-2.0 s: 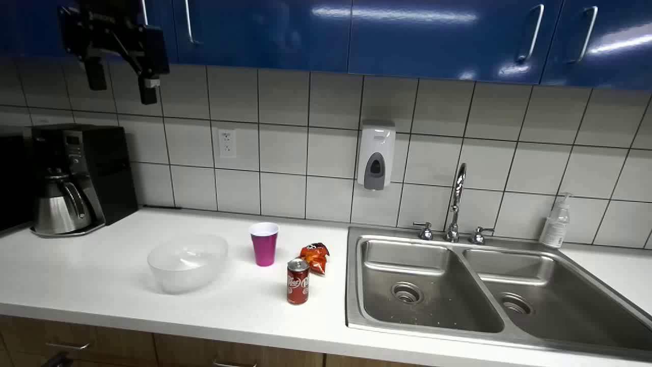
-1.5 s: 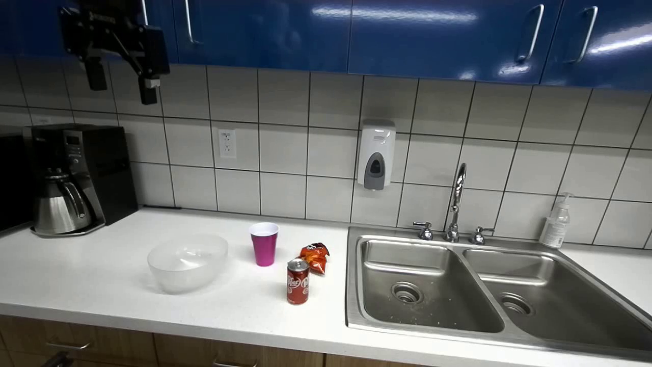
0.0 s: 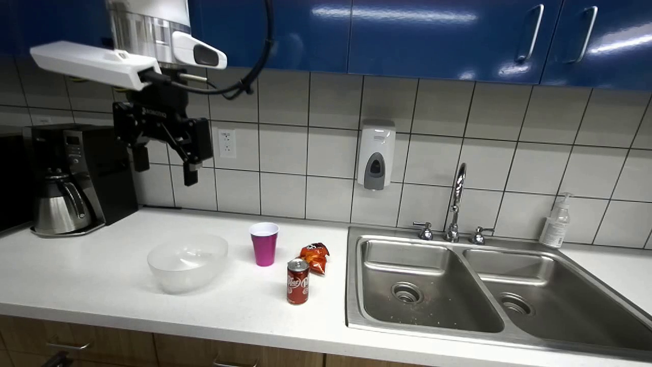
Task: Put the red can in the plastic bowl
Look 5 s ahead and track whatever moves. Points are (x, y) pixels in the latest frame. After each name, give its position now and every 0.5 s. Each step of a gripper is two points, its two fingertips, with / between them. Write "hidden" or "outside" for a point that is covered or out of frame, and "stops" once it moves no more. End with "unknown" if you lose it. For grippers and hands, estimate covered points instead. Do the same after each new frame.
gripper: (192, 181)/(144, 170) (229, 204)/(184, 194) (256, 230)/(215, 220) (269, 249)/(232, 239) (290, 252)/(256, 243) (303, 255)/(272, 247) (311, 266)/(281, 258) (314, 274)/(284, 266) (313, 281)/(283, 273) (309, 287)/(288, 280) (308, 286)/(288, 280)

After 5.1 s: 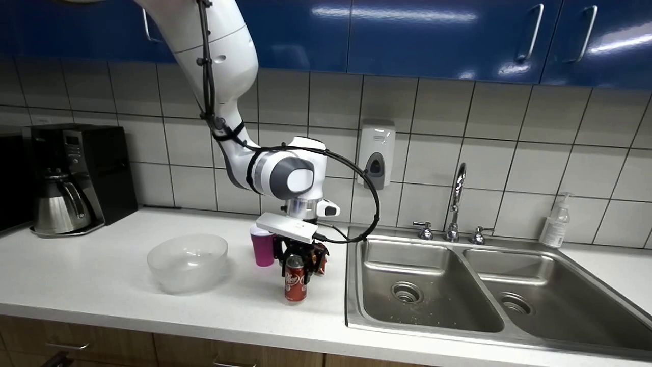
red soda can: (295, 278) (281, 251) (256, 240) (230, 231) (202, 223) (175, 224) (178, 234) (190, 247) (195, 253) stops
gripper: (306, 284)/(286, 277) (294, 256)/(272, 251) (273, 237)/(249, 233) (244, 230)/(219, 229) (217, 224)/(190, 225) (184, 224)/(158, 226) (188, 235)/(164, 237) (203, 247)/(181, 250) (208, 254)/(186, 257) (211, 257)/(180, 260) (202, 240)/(168, 242)

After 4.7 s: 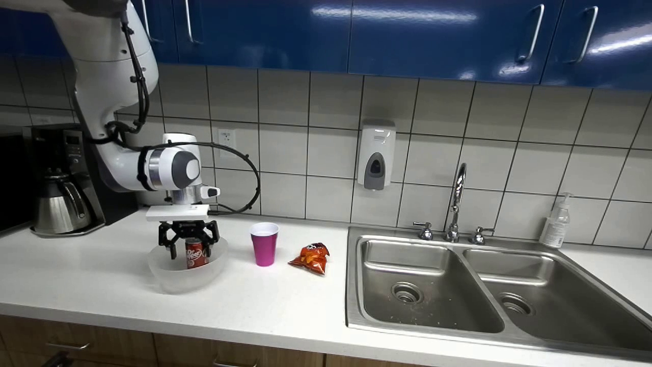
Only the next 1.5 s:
gripper: (208, 255)/(176, 258) (201, 233)/(166, 235) (195, 221)/(158, 221) (201, 226)/(163, 223)

